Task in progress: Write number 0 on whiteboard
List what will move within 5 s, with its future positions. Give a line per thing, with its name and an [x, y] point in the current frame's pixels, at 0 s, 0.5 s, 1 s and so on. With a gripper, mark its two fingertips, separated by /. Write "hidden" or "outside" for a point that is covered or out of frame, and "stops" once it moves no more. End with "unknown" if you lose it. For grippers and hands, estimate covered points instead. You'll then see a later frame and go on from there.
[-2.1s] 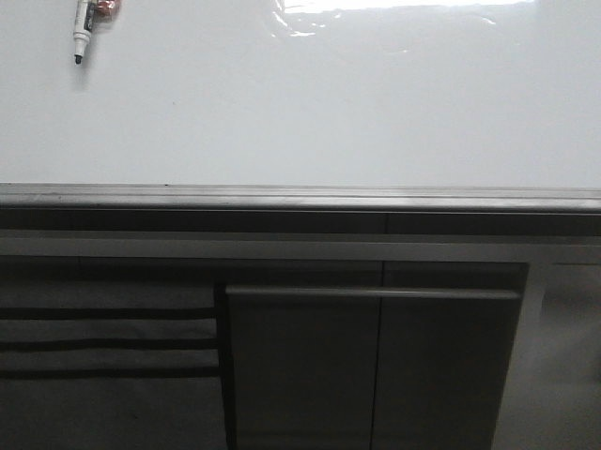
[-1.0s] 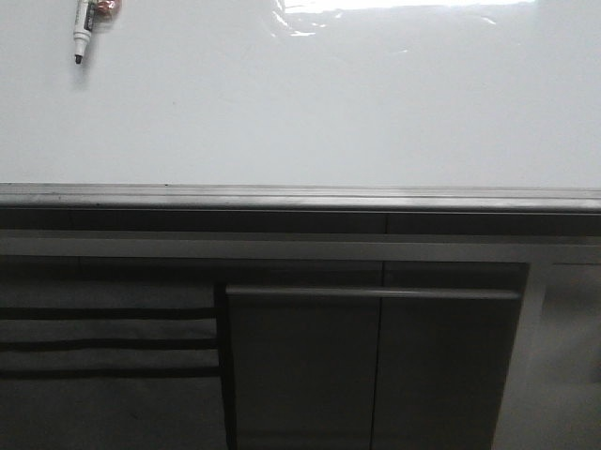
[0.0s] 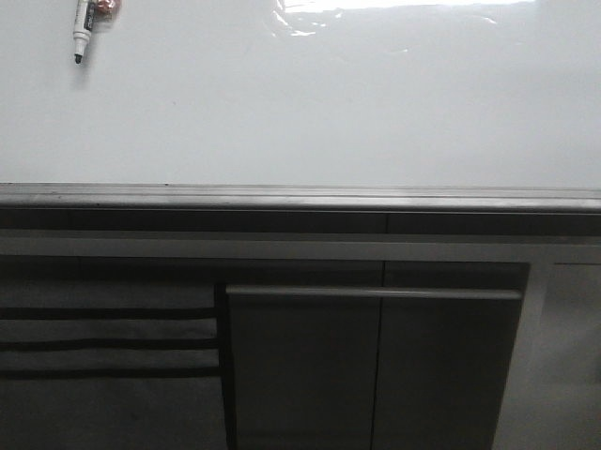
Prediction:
whiteboard marker with taped red magnet: [87, 15] [87, 15] [87, 15] [87, 15] [87, 15] [93, 13] [143, 33] [217, 68] [283, 97] [287, 83] [290, 72]
left gripper: outside outside outside [95, 32]/[19, 35] [120, 38]/[66, 40] [104, 45]/[85, 44] [118, 88]/[102, 68] [153, 147]/[146, 105] [189, 193]/[190, 133] [203, 175]/[204, 119] [214, 161]/[214, 108]
right gripper: outside outside outside outside outside outside outside outside [400, 115]/[399, 28] [359, 118]/[368, 52] [327, 119]/[343, 70]

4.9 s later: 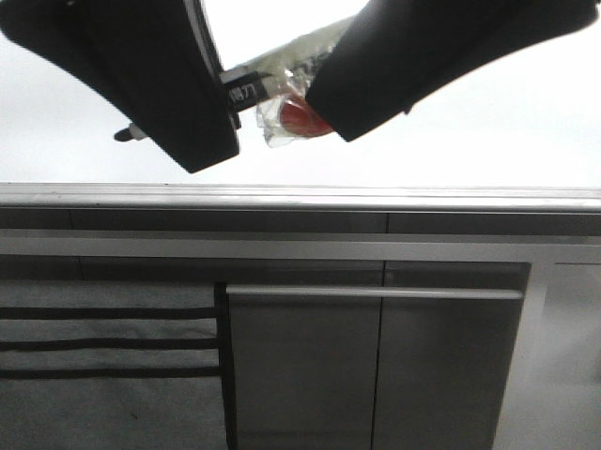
whiteboard marker with taped red magnet: [290, 72] [290, 70] [315, 3] [436, 14] [512, 28] [408, 53] [401, 59] [393, 56] [422, 80] [452, 77] [397, 29]
left gripper: [214, 161]/[214, 108] [212, 162]/[212, 108] [180, 22]/[197, 0] outside outside outside outside outside outside [146, 115]/[134, 61] [337, 136]/[319, 77]
right gripper: [327, 120]/[343, 70] [327, 112]/[343, 70] [374, 15]/[385, 0] [478, 33]/[494, 32] [538, 49]/[557, 61] [418, 61]/[438, 76] [410, 62]/[431, 75] [407, 58]/[429, 71] [454, 88]/[474, 78] [512, 97]/[522, 55] [462, 54]/[468, 11]

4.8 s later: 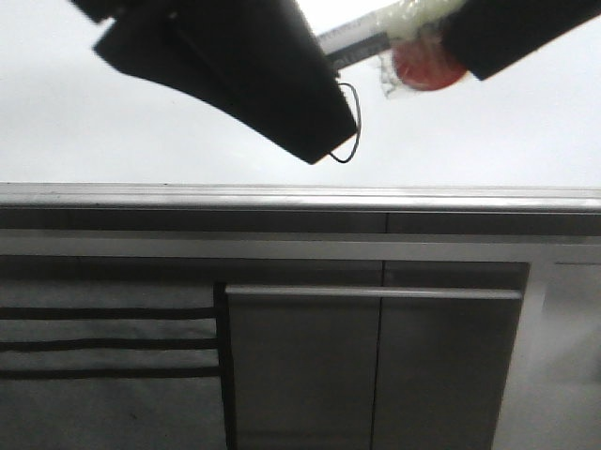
whiteboard marker with taped red magnet: [400, 36] [393, 18] [393, 16] [374, 8] [199, 12] [136, 27] [136, 65] [133, 84] stops
left gripper: [334, 145]/[315, 84] [342, 122]/[327, 66] [338, 106]/[324, 54] [321, 95]/[308, 45] [194, 69]/[177, 56] [152, 77]/[132, 78] [165, 96]/[134, 99] outside outside outside outside
right gripper: [462, 61]/[468, 19] [462, 43]/[468, 0] [460, 39]/[466, 0] [512, 14]/[516, 0] outside outside outside outside outside outside outside

